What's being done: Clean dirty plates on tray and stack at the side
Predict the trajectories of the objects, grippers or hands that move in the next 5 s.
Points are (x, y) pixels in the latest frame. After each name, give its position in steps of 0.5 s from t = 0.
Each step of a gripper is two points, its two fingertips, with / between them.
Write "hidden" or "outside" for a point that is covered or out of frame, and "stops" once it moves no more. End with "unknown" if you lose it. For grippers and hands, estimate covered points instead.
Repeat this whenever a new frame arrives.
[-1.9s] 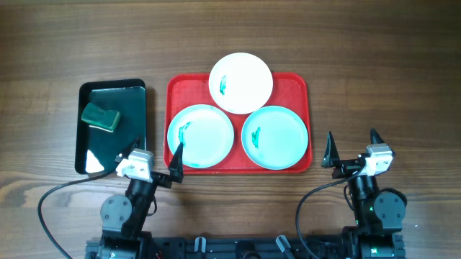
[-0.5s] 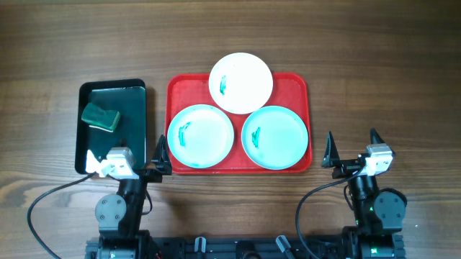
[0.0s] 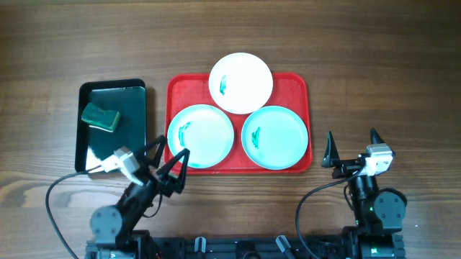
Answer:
robot's left gripper: (164, 136)/(185, 150) (100, 112)/(140, 101) (85, 102)/(112, 74) (94, 123)/(106, 96) (106, 133)/(115, 114) (108, 131)/(115, 116) (100, 119)/(101, 117) (93, 131)/(109, 104) (95, 133)/(109, 109) (117, 127)/(121, 119) (93, 119)/(102, 103)

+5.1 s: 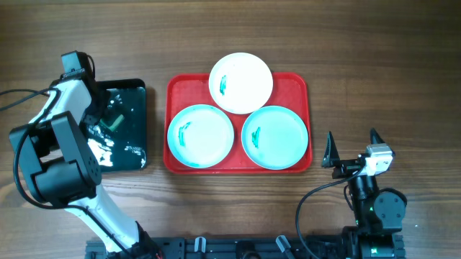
green sponge: (107, 119) (108, 119) (111, 117) (110, 119) (109, 120) (115, 117) (106, 103) (148, 112) (205, 135) stops
robot's left gripper: (97, 112)/(97, 111) (113, 131)/(121, 116) (105, 133)/(119, 106) (102, 136)/(118, 109) (113, 123)/(113, 123) (118, 109)/(118, 109) (104, 115)/(105, 115) (161, 114)/(161, 114) (209, 136)/(214, 135) (164, 124)/(196, 108) (162, 128)/(194, 113)
robot's right gripper: (331, 133)/(371, 129) (331, 133)/(371, 129) (331, 133)/(371, 129) (331, 133)/(371, 129) (331, 133)/(371, 129) (331, 133)/(371, 129) (331, 133)/(371, 129) (331, 133)/(371, 129) (331, 133)/(371, 129) (331, 132)/(371, 129) (313, 143)/(332, 132)

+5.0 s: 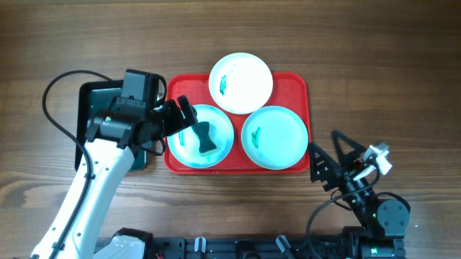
green sponge: (205, 138) (205, 138) (205, 138) (205, 138) (205, 138) (205, 137) (205, 136) (205, 136) (205, 135) (203, 132) (203, 121)
robot's left gripper: (162, 128)/(194, 113) (162, 129)/(194, 113) (162, 129)/(194, 113) (162, 131)/(194, 115) (161, 132)/(194, 116) (161, 145)/(190, 131) (170, 147)/(199, 135) (181, 143)/(208, 132) (196, 135)/(209, 130) (196, 135)/(196, 135) (198, 118)/(198, 118)
robot's right gripper: (313, 143)/(332, 132) (323, 132)/(352, 122) (231, 95)/(270, 87) (225, 111)/(234, 110) (226, 123)/(234, 122) (230, 124)/(230, 124) stops

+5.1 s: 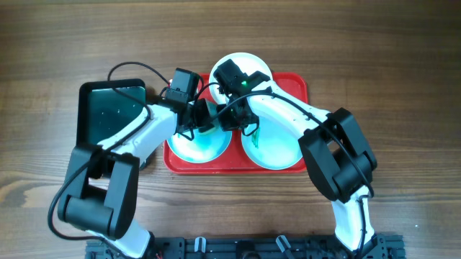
green sponge: (203, 119) (195, 122) (197, 131) (184, 133) (141, 120) (125, 118) (120, 119) (114, 121) stops
light blue plate: (199, 131) (199, 133) (200, 136) (200, 138) (198, 135) (210, 119) (227, 100) (244, 80) (282, 81) (327, 89) (341, 90)
robot's left gripper: (204, 118)/(204, 118) (176, 122)/(176, 122) (182, 142)/(182, 142) (190, 136)/(190, 136) (149, 115)/(149, 115) (106, 117)/(106, 117) (107, 118)/(107, 118) (108, 118)/(108, 118) (108, 119)/(108, 119) (109, 118)/(109, 118) (112, 117)/(112, 117)
robot's right gripper: (229, 126)/(229, 126) (228, 126)/(229, 126) (229, 128)/(229, 128) (228, 128)/(228, 128) (228, 128)/(228, 128) (227, 98)/(227, 98) (211, 74)/(211, 74) (242, 76)/(242, 76) (369, 82)/(369, 83) (323, 73)/(341, 81) (255, 83)/(277, 88)

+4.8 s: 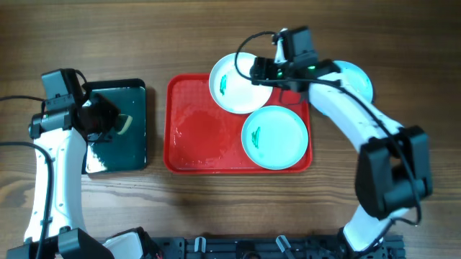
green sponge: (116, 121) (116, 121) (117, 121) (117, 121) (131, 119) (175, 118) (197, 124) (193, 109) (165, 109) (136, 109) (110, 117)
white plate: (241, 83) (240, 83) (225, 86) (202, 92) (200, 104) (199, 120) (200, 120) (199, 120) (202, 120) (204, 119) (212, 101)
robot's left gripper: (111, 117)/(112, 117) (111, 117)/(112, 117) (113, 116)/(113, 116) (113, 116)/(113, 116) (120, 114)/(120, 114) (181, 114)/(181, 114) (195, 125)/(195, 125) (194, 106)/(194, 106) (192, 109)/(192, 109) (147, 103)/(147, 103) (98, 117)/(98, 117)
robot's right gripper: (251, 73)/(276, 76) (264, 86)/(274, 89) (255, 89)/(256, 89) (227, 104)/(236, 105) (228, 112)/(228, 113) (229, 121)/(230, 121) (230, 122)/(230, 122) (229, 122)/(230, 122) (230, 122)/(230, 122) (229, 124)/(230, 124) (247, 83)/(247, 83)

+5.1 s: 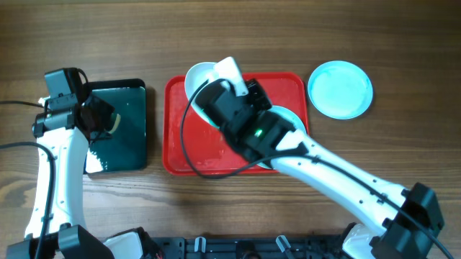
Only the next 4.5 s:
green sponge: (105, 120) (107, 120) (107, 120) (109, 121) (111, 121) (111, 121) (112, 121) (122, 117) (145, 115) (212, 132)
white plate: (215, 96) (218, 76) (239, 87) (290, 88) (341, 89) stops
turquoise plate: (273, 137) (273, 137) (273, 137) (273, 137) (273, 137) (273, 137) (273, 137) (260, 134) (238, 130) (218, 137)
robot's left gripper: (99, 118)/(99, 117) (102, 117)/(102, 117) (102, 117)/(102, 117) (105, 120)/(105, 119) (106, 118)/(106, 118) (107, 118)/(107, 118) (108, 118)/(108, 118) (108, 117)/(108, 117) (152, 108)/(152, 108) (215, 132)/(216, 132)
robot's right gripper: (245, 81)/(245, 81) (234, 63)/(234, 63) (276, 84)/(276, 84) (354, 106)/(354, 107) (349, 83)/(363, 105) (290, 130)/(307, 137) (294, 130)/(307, 133) (287, 137)/(294, 138) (262, 132)/(263, 132) (248, 136)/(248, 136)

